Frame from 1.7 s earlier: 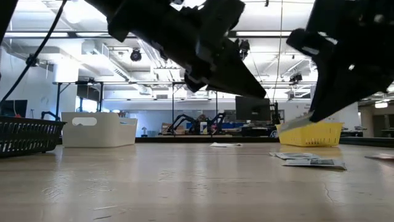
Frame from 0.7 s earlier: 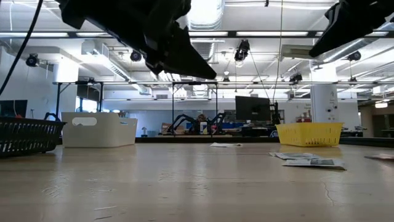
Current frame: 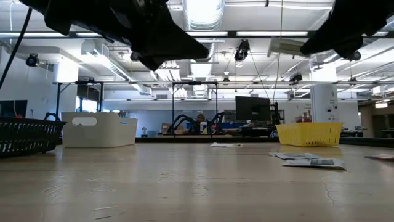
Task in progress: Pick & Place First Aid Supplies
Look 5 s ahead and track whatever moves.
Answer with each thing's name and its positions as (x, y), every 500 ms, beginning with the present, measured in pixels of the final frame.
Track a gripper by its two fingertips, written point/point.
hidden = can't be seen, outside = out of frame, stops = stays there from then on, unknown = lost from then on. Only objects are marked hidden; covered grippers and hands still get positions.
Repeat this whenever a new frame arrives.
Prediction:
narrow bandage packet: (289, 47) (265, 36) (244, 31) (226, 30) (223, 30) (221, 36) (195, 63) (122, 75) (49, 79) (13, 93) (3, 106)
robot's left gripper: (205, 53)/(205, 53) (211, 42)/(212, 33) (214, 34)/(214, 21) (215, 34)/(214, 20) (216, 24)/(216, 23) (216, 25)/(216, 25) (192, 53)/(192, 53) (121, 68)/(121, 67) (52, 73)/(52, 73) (12, 77)/(12, 77) (1, 104)/(1, 104)
robot's right gripper: (303, 53)/(303, 53) (283, 36)/(283, 36) (258, 39)/(258, 39) (240, 41)/(240, 41) (236, 40)/(236, 40) (237, 40)/(237, 41) (253, 54)/(251, 61) (267, 65)/(265, 70) stops

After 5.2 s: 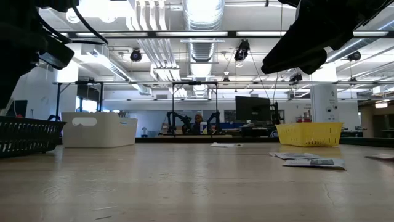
square white wipe packet: (297, 156) (297, 156) (297, 156) (297, 156) (297, 156) (297, 156) (296, 156) (269, 157) (242, 158) (232, 158) (232, 157)
narrow bandage packet: (286, 154) (286, 154) (286, 154) (286, 154) (286, 154) (286, 154) (286, 154) (273, 154) (250, 155) (240, 155) (240, 155)
robot's left gripper: outside outside outside (104, 60)/(104, 52) (163, 66)/(163, 58) (197, 94)/(199, 89) (203, 98)/(206, 93) (203, 98)/(206, 93) (192, 112)/(195, 108) (198, 134)/(200, 132) (211, 140)/(213, 139)
robot's right gripper: (267, 65)/(265, 71) (269, 69)/(267, 74) (269, 69)/(267, 75) (279, 83)/(277, 86) (290, 91)/(289, 92) (293, 122)/(293, 122) (294, 150)/(294, 150) (270, 158)/(270, 158) (229, 157)/(229, 157) (224, 127)/(224, 127) (269, 111)/(269, 111)

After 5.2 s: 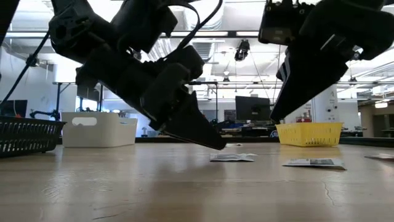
square white wipe packet: (232, 157) (232, 157) (229, 155) (228, 155) (226, 154) (225, 154) (225, 154) (226, 154) (226, 150) (228, 149) (246, 126)
robot's left gripper: (219, 143)/(222, 142) (224, 147)/(224, 147) (215, 156)/(215, 156) (211, 160)/(211, 160) (210, 162)/(210, 161) (210, 162)/(210, 162) (213, 158)/(213, 158) (213, 159)/(213, 159) (216, 158)/(216, 158) (220, 156)/(220, 156) (225, 150)/(225, 150)
robot's right gripper: (274, 118)/(274, 118) (274, 121)/(274, 121) (271, 119)/(271, 119) (280, 121)/(269, 117) (263, 144)/(251, 134) (257, 145)/(246, 136) (251, 146)/(241, 138) (239, 161)/(231, 150) (237, 153)/(233, 146) (240, 151)/(236, 146) (244, 145)/(244, 145)

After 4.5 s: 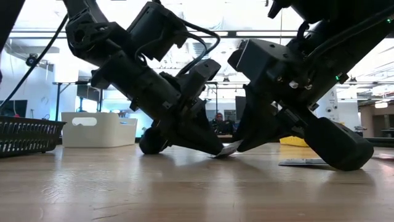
square white wipe packet: (228, 149) (246, 126) (264, 103) (267, 85) (259, 71) (252, 57) (239, 72) (227, 87) (186, 84) (139, 80) (113, 95)
robot's left gripper: (220, 156)/(220, 156) (225, 150)/(225, 150) (227, 87)/(227, 87) (229, 70)/(229, 70) (235, 57)/(236, 48) (235, 55)/(235, 45) (235, 54)/(235, 49) (225, 73)/(225, 73) (178, 86)/(178, 86) (134, 74)/(134, 74) (109, 94)/(109, 94)
robot's right gripper: (240, 151)/(236, 146) (244, 145)/(244, 145) (269, 112)/(269, 112) (286, 51)/(286, 52) (275, 57)/(275, 57) (261, 51)/(261, 51) (254, 44)/(254, 44) (264, 51)/(261, 55) (282, 64)/(278, 69) (285, 67)/(282, 70) (285, 69)/(282, 71)

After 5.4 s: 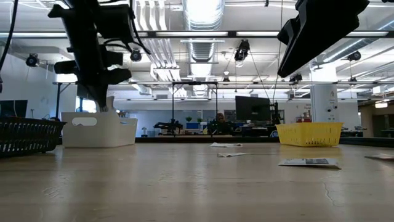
robot's left gripper: (103, 104)/(103, 104) (99, 106)/(102, 107) (112, 97)/(116, 98) (153, 73)/(157, 71) (170, 83)/(172, 81) (208, 95)/(210, 93) (221, 99)/(221, 99) (227, 111)/(227, 111) (223, 135)/(223, 135) (217, 148)/(217, 148) (212, 153)/(212, 153)
robot's right gripper: (285, 73)/(283, 75) (285, 73)/(283, 75) (286, 73)/(284, 75) (307, 67)/(303, 69) (313, 76)/(308, 77) (305, 75)/(300, 75) (294, 73)/(290, 73) (278, 75)/(275, 75) (271, 77)/(269, 78) (265, 88)/(264, 87) (265, 90)/(263, 89)

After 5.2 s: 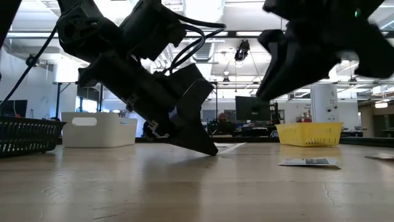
narrow bandage packet: (231, 149) (231, 149) (231, 150) (231, 150) (232, 150) (234, 150) (236, 150) (240, 150) (253, 135) (270, 101) (268, 101)
robot's left gripper: (211, 156)/(211, 156) (206, 163)/(206, 163) (206, 166)/(206, 166) (206, 167)/(206, 167) (209, 165)/(209, 165) (214, 161)/(214, 161) (215, 160)/(215, 160) (215, 145)/(215, 145) (214, 133)/(217, 132) (223, 125)/(227, 121) (240, 104)/(244, 99)
robot's right gripper: (263, 99)/(260, 97) (259, 148)/(254, 142) (251, 140)/(243, 129) (252, 148)/(244, 139) (248, 151)/(240, 142) (244, 151)/(238, 143) (245, 151)/(244, 150) (250, 152)/(249, 152) (265, 140)/(265, 139) (287, 105)/(287, 105) (284, 107)/(284, 107)

